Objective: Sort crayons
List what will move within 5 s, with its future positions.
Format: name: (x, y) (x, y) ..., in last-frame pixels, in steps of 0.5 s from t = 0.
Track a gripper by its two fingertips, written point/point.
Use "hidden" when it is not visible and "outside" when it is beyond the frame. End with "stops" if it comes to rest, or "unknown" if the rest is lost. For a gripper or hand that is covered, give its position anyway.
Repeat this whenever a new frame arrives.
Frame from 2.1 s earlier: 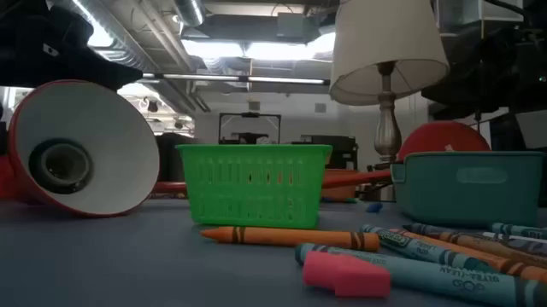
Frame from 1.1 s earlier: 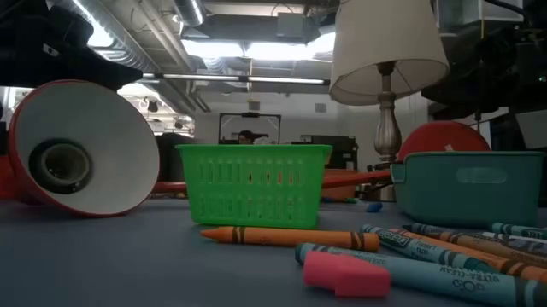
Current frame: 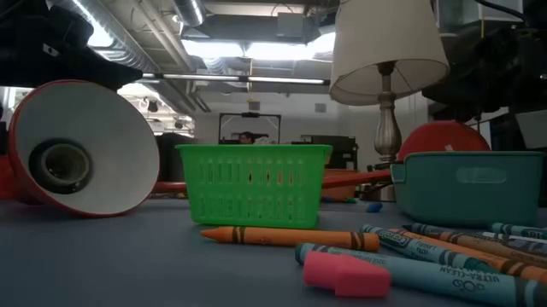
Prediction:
robot's right gripper: (423, 83)/(423, 83) outside/(443, 6) outside outside outside outside outside outside outside outside outside

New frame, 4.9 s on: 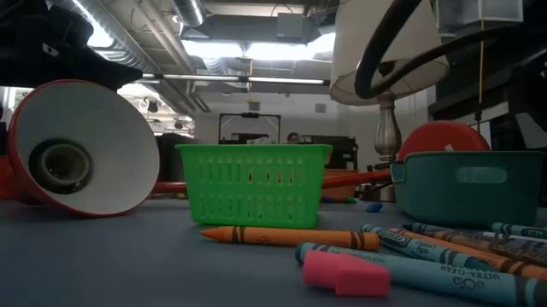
teal crayon: hidden hidden hidden (506, 73) (477, 93) (440, 117) hidden hidden hidden hidden hidden
tan crayon: (499, 250) (484, 252) stops
teal crayon: (532, 233) (511, 239) stops
robot's left gripper: (142, 74)/(142, 74) (142, 74)/(142, 74) (142, 74)/(142, 74) (142, 74)/(142, 74) (142, 74)/(142, 74) (142, 74)/(142, 74) (143, 57)/(143, 57) (155, 36)/(155, 35) (187, 54)/(191, 50) (188, 118)/(191, 117) (169, 167)/(169, 167)
robot's right gripper: outside outside outside outside (479, 106)/(478, 105) (460, 114)/(458, 113) (479, 115)/(469, 112) (479, 115)/(467, 112) (478, 115)/(466, 112) (478, 115)/(466, 112) (471, 117)/(460, 114)

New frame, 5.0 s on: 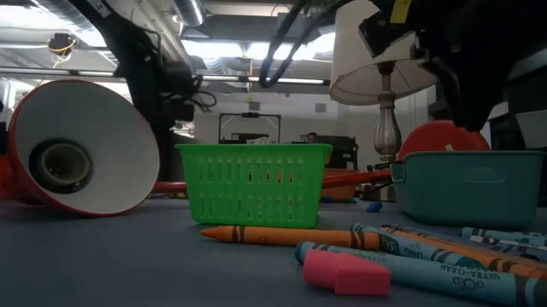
robot's left gripper: (169, 167)/(169, 167) (157, 184)/(156, 185) (151, 193)/(150, 194) (153, 195)/(153, 195) (155, 194)/(155, 194) (170, 172)/(170, 172) (144, 132)/(144, 132) (80, 115)/(80, 115) (59, 154)/(59, 154) (63, 154)/(68, 155) (64, 154)/(70, 155)
robot's right gripper: (471, 117)/(460, 114) (465, 118)/(455, 116) (465, 118)/(455, 116) (464, 118)/(455, 116) (464, 118)/(455, 116) (468, 117)/(458, 115) (491, 82)/(475, 80) outside/(525, 46) outside outside outside

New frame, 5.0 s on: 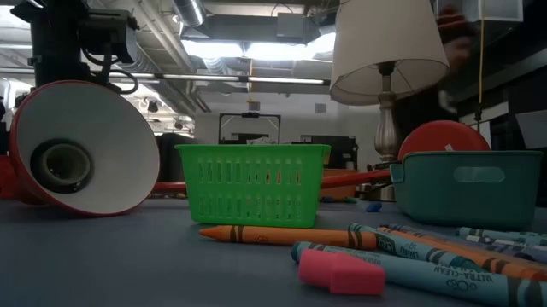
teal crayon: hidden hidden hidden hidden hidden (456, 90) (421, 113) hidden hidden hidden hidden
teal crayon: (424, 275) (424, 275) (420, 277) (414, 281) stops
orange crayon: (468, 256) (468, 256) (462, 257) (453, 258) stops
robot's left gripper: (64, 154)/(70, 155) (66, 154)/(72, 155) (70, 154)/(76, 155) (70, 154)/(76, 155) (82, 154)/(88, 154) (88, 153)/(94, 153) (140, 118)/(145, 116) (164, 134)/(165, 134) (153, 170)/(152, 170) (148, 187)/(145, 188) (146, 192)/(143, 193)
robot's right gripper: outside outside outside outside outside (484, 79)/(484, 79) (450, 99)/(451, 99) (449, 101)/(453, 97) (446, 100)/(447, 96) (438, 99)/(437, 94) (438, 99)/(437, 94)

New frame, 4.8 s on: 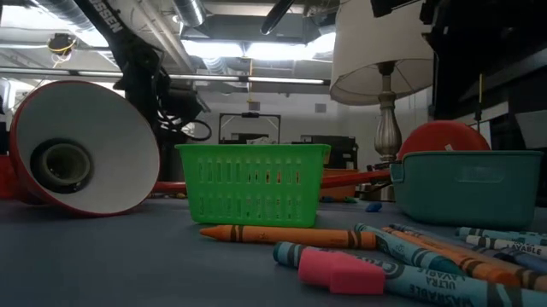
robot's left gripper: (146, 192)/(143, 193) (145, 193)/(145, 193) (148, 191)/(147, 191) (200, 156)/(200, 156) (259, 124)/(259, 124) (270, 146)/(270, 146) (257, 143)/(261, 142) (195, 144)/(198, 143) (160, 154)/(161, 153) (142, 178)/(143, 178) (136, 191)/(137, 192)
robot's right gripper: (438, 99)/(437, 94) (438, 99)/(437, 94) (438, 99)/(437, 94) (436, 99)/(435, 93) (431, 98)/(428, 91) (431, 98)/(428, 91) (431, 98)/(428, 92) (428, 98)/(426, 92) stops

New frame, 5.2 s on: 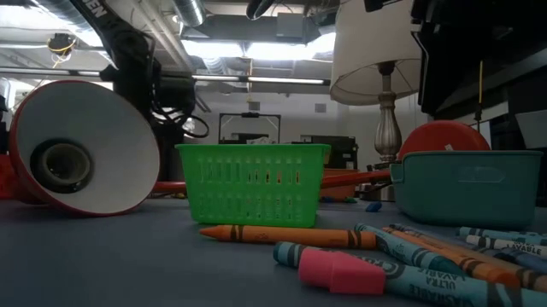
robot's left gripper: (136, 195)/(138, 196) (137, 195)/(138, 196) (140, 194)/(140, 194) (163, 162)/(163, 162) (106, 126)/(106, 126) (41, 147)/(41, 147) (47, 148)/(50, 150) stops
robot's right gripper: (424, 98)/(422, 93) (439, 100)/(435, 95) (535, 56)/(518, 61) outside outside outside outside outside outside outside outside

